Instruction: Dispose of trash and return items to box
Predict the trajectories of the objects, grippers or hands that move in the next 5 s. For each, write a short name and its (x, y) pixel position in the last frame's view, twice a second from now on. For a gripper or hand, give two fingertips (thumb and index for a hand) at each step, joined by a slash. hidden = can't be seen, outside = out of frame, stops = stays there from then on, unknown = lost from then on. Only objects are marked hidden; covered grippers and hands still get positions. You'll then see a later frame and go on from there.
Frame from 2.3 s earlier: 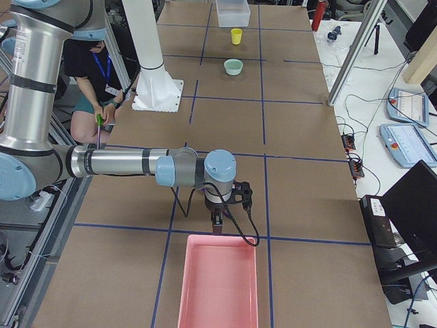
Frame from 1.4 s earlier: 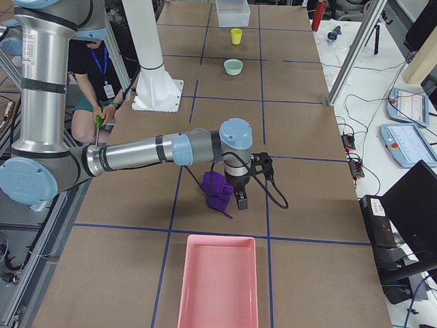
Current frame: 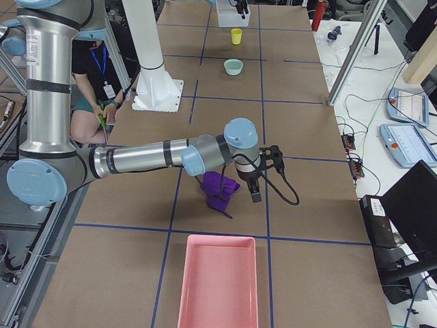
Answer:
yellow cup: (236, 36) (236, 36) (236, 36) (235, 29) (236, 14) (240, 2) (239, 2) (235, 6) (237, 9) stops
hand on the left: (102, 115)/(100, 122) (103, 115)/(101, 122) (104, 115)/(101, 122) (104, 114)/(103, 122) (106, 115)/(104, 122) (106, 115)/(104, 123) (103, 114)/(102, 122) (102, 112)/(102, 122) (102, 114)/(101, 122) (102, 113)/(101, 121) (105, 104)/(104, 111)
hand on the right: (104, 115)/(106, 124) (104, 115)/(107, 123) (105, 114)/(108, 123) (105, 114)/(109, 123) (98, 106)/(98, 114) (90, 96)/(86, 102) (96, 99)/(97, 109) (95, 98)/(98, 107) (99, 103)/(104, 111) (101, 106)/(108, 113) (103, 103)/(108, 111)
robot's left gripper: (247, 16)/(244, 21) (239, 30)/(238, 33) (238, 33)/(237, 36) (234, 31)/(234, 31) (238, 13)/(237, 13) outside outside (236, 8)/(236, 8) (236, 11)/(234, 12) (244, 2)/(237, 7) outside/(244, 2)
robot's right gripper: (252, 177)/(257, 199) (250, 179)/(255, 201) (249, 179)/(255, 201) (249, 180)/(254, 202) (248, 180)/(254, 202) (248, 180)/(254, 202) (248, 180)/(254, 202) (247, 180)/(253, 202) (247, 181)/(253, 202) (249, 178)/(255, 199) (249, 163)/(256, 182)

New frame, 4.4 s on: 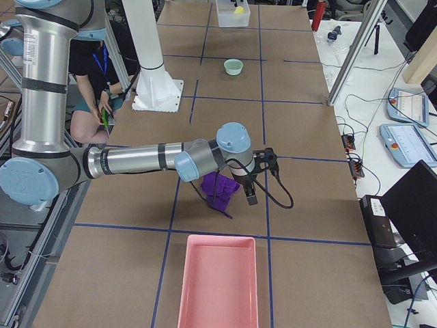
purple cloth: (219, 191) (219, 191) (219, 191) (220, 191) (221, 191) (222, 201) (222, 230) (221, 258) (221, 274) (221, 282) (221, 287)
hand on the left: (101, 115)/(100, 123) (104, 106)/(103, 114) (108, 98)/(106, 105) (110, 91)/(109, 97) (110, 89)/(109, 96) stops
hand on the right: (101, 107)/(108, 114) (102, 104)/(108, 111) (104, 102)/(108, 109) (104, 100)/(109, 107) stops
robot's left gripper: (241, 5)/(236, 10) outside/(243, 2) outside/(245, 1) outside/(246, 1) outside/(246, 1) outside/(246, 1) outside/(246, 1) outside/(246, 1) outside/(246, 5) (252, 17)/(246, 22) (242, 44)/(237, 48)
robot's right gripper: (248, 179)/(254, 201) (249, 167)/(256, 187) (242, 158)/(246, 175) (224, 173)/(227, 186) (221, 181)/(222, 186) (230, 184)/(230, 185) (234, 199)/(235, 201) (236, 240)/(238, 241) (228, 243)/(237, 253) (235, 220)/(253, 240) (238, 215)/(257, 234)

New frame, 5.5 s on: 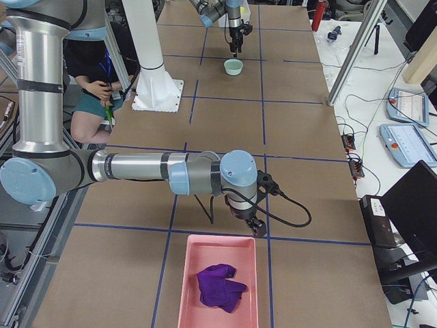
pale green bowl: (234, 67) (234, 67) (240, 51) (247, 33) (251, 16) (240, 8) (231, 3) (228, 7) (228, 11) stops
robot's left gripper: (239, 55)/(235, 60) (238, 61)/(235, 64) (237, 61)/(237, 61) (250, 39)/(249, 39) (258, 7)/(258, 7) outside (236, 0)/(236, 0) (233, 4)/(233, 4) outside/(234, 2) outside outside
robot's right gripper: (237, 215)/(256, 234) (237, 215)/(255, 234) (237, 215)/(256, 234) (237, 215)/(256, 234) (237, 215)/(255, 234) (237, 214)/(256, 233) (238, 212)/(257, 230) (238, 212)/(257, 230) (239, 211)/(254, 232) (242, 206)/(252, 229) (247, 193)/(250, 217)

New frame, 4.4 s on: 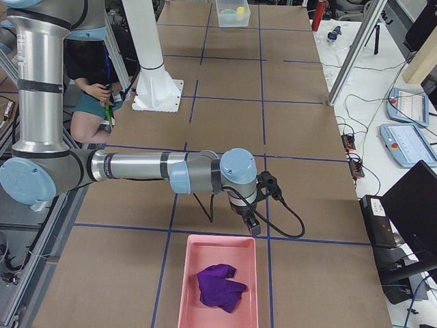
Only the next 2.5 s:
robot's right gripper: (241, 208)/(253, 231) (247, 194)/(251, 219) (239, 195)/(241, 218) (233, 197)/(234, 220) (231, 199)/(232, 222) (229, 201)/(229, 224)

